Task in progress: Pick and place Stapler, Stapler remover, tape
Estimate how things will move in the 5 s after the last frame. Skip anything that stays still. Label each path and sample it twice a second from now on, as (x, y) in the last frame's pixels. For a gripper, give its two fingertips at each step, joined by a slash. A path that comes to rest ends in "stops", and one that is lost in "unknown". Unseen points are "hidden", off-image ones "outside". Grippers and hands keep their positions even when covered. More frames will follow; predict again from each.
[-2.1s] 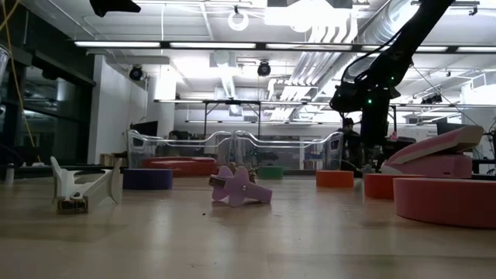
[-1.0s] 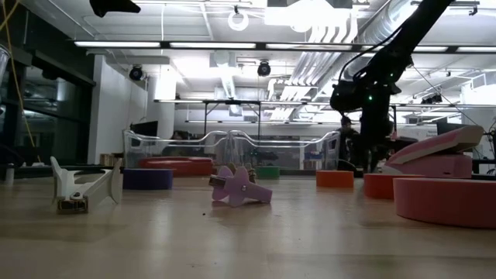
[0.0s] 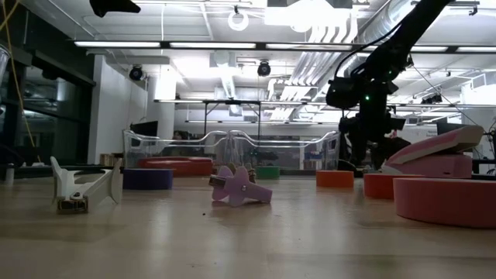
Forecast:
robot's left gripper: (140, 10)/outside (138, 12)/outside (134, 14)/outside (134, 15)/outside (132, 16)/outside stops
robot's right gripper: (365, 160)/(378, 168) (365, 155)/(380, 164) (363, 160)/(377, 169) (367, 160)/(380, 167) (371, 161)/(378, 165) (374, 164)/(374, 164) (369, 162)/(370, 162) (361, 154)/(361, 154) (367, 158)/(367, 158) (378, 172)/(378, 172) (382, 173)/(382, 173)

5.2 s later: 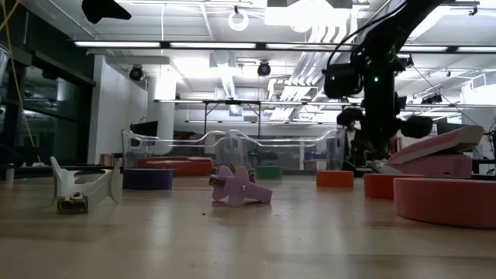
robot's right gripper: (383, 152)/(383, 152) (368, 150)/(371, 152) (363, 155)/(381, 164) (363, 161)/(381, 170) (367, 162)/(378, 168) (371, 165)/(373, 166) (372, 167)/(372, 167) (362, 167)/(362, 167) (368, 146)/(368, 146) (398, 148)/(402, 146) (400, 162)/(414, 150)

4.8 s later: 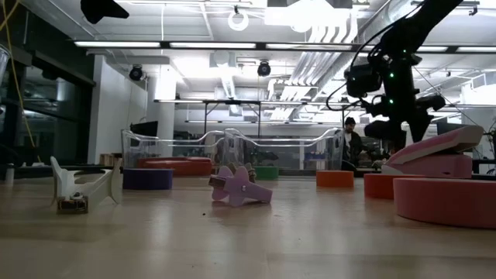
robot's left gripper: (127, 16)/outside (128, 18)/outside (128, 18)/outside (128, 18)/outside (129, 17)/outside (133, 15)/outside (139, 10)/outside (139, 14)/outside (140, 17)/outside stops
robot's right gripper: (403, 154)/(417, 145) (401, 166)/(414, 153) (382, 168)/(398, 158) (376, 171)/(394, 165) (369, 168)/(390, 164) (358, 174)/(374, 174) (356, 172)/(375, 174) (358, 152)/(380, 153) (368, 153)/(391, 157) (362, 159)/(386, 162) (356, 173)/(380, 174)

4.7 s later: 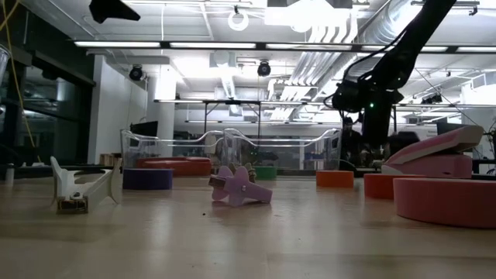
white staple remover: (379, 168) (372, 165) (370, 162) (367, 163) (366, 163) (366, 164) (369, 159) (361, 133) (333, 87) (305, 41) (283, 8)
robot's left gripper: (139, 18)/outside (139, 19)/outside (139, 19)/outside (139, 19)/outside (139, 19)/outside (139, 19)/outside (139, 19)/outside (141, 16)/outside (141, 17)/outside (144, 15)/outside (193, 15)/outside
robot's right gripper: (359, 166)/(383, 168) (357, 177)/(380, 178) (356, 174)/(379, 175) (350, 173)/(372, 173) (349, 177)/(367, 176) (359, 176)/(368, 175) (365, 174)/(368, 174) (361, 146)/(364, 146) (317, 98)/(319, 100) (287, 45)/(287, 47) (281, 10)/(281, 13)

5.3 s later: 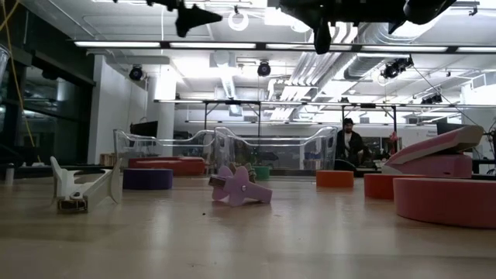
white staple remover: (274, 0) hidden hidden hidden hidden (246, 0) (242, 3) (239, 5) stops
robot's left gripper: (222, 16)/outside (241, 3)/outside outside outside outside outside (259, 10)/outside stops
robot's right gripper: (280, 4)/(280, 8) outside outside outside outside (246, 2)/(245, 5) (244, 14)/(243, 17) (243, 16)/(243, 19) (244, 15)/(243, 20) (244, 14)/(243, 22) (246, 12)/(242, 31)

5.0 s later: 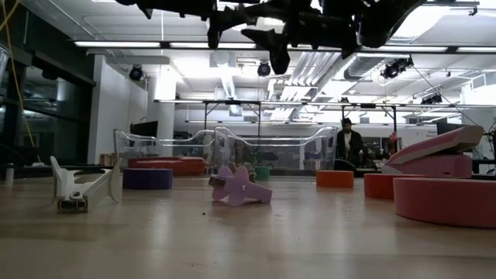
white staple remover: (237, 7) (222, 9) (207, 11) (145, 10) (60, 10) hidden hidden hidden hidden hidden hidden
robot's left gripper: (258, 13)/outside (255, 20)/(257, 7) (224, 16)/(224, 2) (147, 17)/outside outside outside outside outside outside outside outside
robot's right gripper: (246, 12)/(242, 31) (253, 29)/(248, 56) (259, 32)/(253, 60) (273, 28)/(266, 56) (280, 40)/(273, 69) (280, 45)/(274, 73) (281, 47)/(275, 74) (281, 48)/(275, 75) (282, 57)/(277, 82) (281, 69)/(274, 86) (261, 93)/(260, 104)

